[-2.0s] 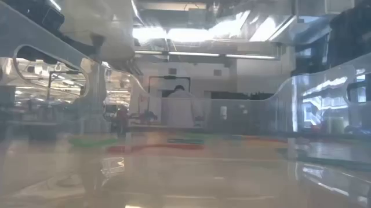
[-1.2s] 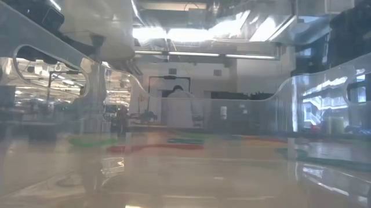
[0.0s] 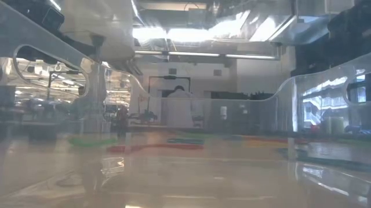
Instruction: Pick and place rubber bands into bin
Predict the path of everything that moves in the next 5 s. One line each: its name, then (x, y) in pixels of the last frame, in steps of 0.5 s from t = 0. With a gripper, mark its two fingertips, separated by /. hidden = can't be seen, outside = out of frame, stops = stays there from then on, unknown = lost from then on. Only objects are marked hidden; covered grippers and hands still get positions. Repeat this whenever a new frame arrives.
robot's right gripper: (298, 46)/(297, 47) (289, 19)/(289, 19) (302, 55)/(302, 55) outside outside outside outside outside outside outside (205, 96)/(205, 96)

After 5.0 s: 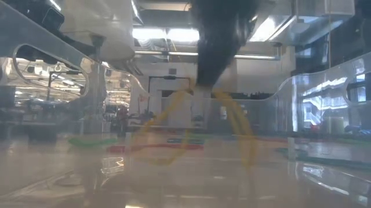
yellow rubber band: (196, 125) (198, 159) (194, 169) stops
robot's left gripper: (94, 51)/(94, 50) (94, 51)/(94, 50) (94, 51)/(94, 50) (94, 50)/(94, 50) (90, 43)/(90, 42) (91, 31)/(91, 31) (118, 9)/(118, 9) outside (181, 7)/(181, 7) (129, 26)/(129, 26) outside
robot's right gripper: (207, 89)/(207, 89) (216, 126)/(218, 127) (235, 87)/(238, 93) (225, 31)/(225, 32) outside outside outside outside (356, 23)/(355, 24) (361, 26)/(361, 27) outside

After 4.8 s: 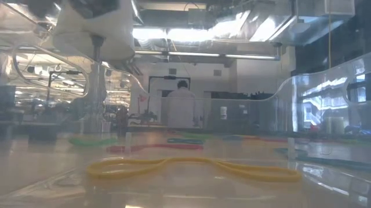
robot's left gripper: (38, 19)/(37, 18) outside outside outside outside outside outside outside outside outside (220, 16)/(220, 16)

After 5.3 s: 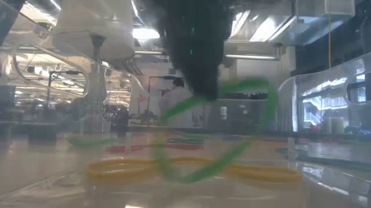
green rubber band: (214, 129) (213, 173) stops
blue rubber band: (232, 138) (232, 138) (232, 138) (232, 138) (232, 138) (232, 138) (232, 138) (233, 137) (234, 136) (255, 66) hidden
robot's left gripper: (207, 98)/(207, 97) (206, 89)/(211, 71) (188, 10)/(188, 8) (156, 38)/(156, 38) (110, 68)/(110, 68) (113, 67)/(113, 67) (113, 67)/(113, 67) (113, 67)/(113, 67) (113, 67)/(113, 67) (112, 70)/(112, 70) (119, 71)/(119, 71)
robot's right gripper: outside outside outside (359, 35)/(358, 36) (246, 32)/(246, 32) (220, 83)/(221, 83) (234, 124)/(240, 124) (238, 138)/(244, 137) (245, 132)/(245, 132) (253, 53)/(253, 53) outside

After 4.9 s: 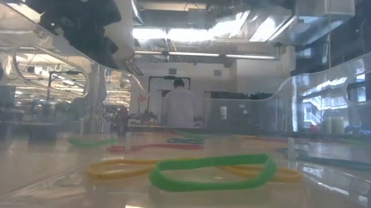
blue rubber band: hidden (284, 38) (329, 106) (325, 170) stops
black rubber band: (42, 139) (42, 139) (42, 139) (42, 139) (42, 139) (42, 139) (42, 139) (71, 105) (107, 62) (162, 20) (208, 42)
robot's left gripper: (117, 70)/(117, 70) (118, 74)/(117, 74) (111, 65)/(111, 65) (110, 64)/(110, 64) (108, 66)/(108, 66) (60, 95)/(54, 92) (51, 118)/(41, 117) (39, 134)/(32, 134) (79, 96)/(79, 96) (167, 12)/(167, 12) (210, 32)/(210, 31)
robot's right gripper: outside (252, 30)/(252, 30) (309, 73)/(303, 77) (338, 53)/(318, 64) (327, 35)/(326, 36) (311, 51)/(311, 51) (293, 59)/(293, 60) (282, 64)/(282, 65) (283, 67)/(283, 67) (308, 87)/(308, 87) (320, 89)/(319, 90)

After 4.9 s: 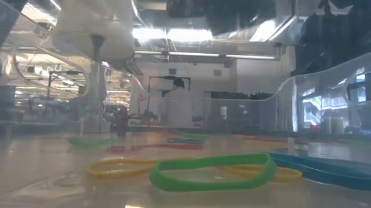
black rubber band: (220, 14) (160, 150) (168, 151) (176, 152) stops
red rubber band: (274, 139) (274, 139) (274, 139) (274, 139) (274, 139) (274, 139) (274, 139) (274, 139) (275, 127) (277, 96) (279, 66)
robot's left gripper: (222, 21)/(222, 21) (153, 61)/(153, 51) (162, 27)/(162, 27) (151, 50)/(151, 50) (123, 68)/(123, 68) (119, 73)/(119, 73) (124, 69)/(124, 69) stops
robot's right gripper: (320, 89)/(319, 90) (318, 88)/(318, 89) (307, 77)/(306, 78) (278, 56)/(278, 57) (250, 41)/(250, 42) (255, 76)/(259, 77) (266, 111)/(270, 111) (257, 126)/(262, 127) (256, 139)/(264, 138) (260, 138)/(261, 138) (266, 65)/(266, 65)

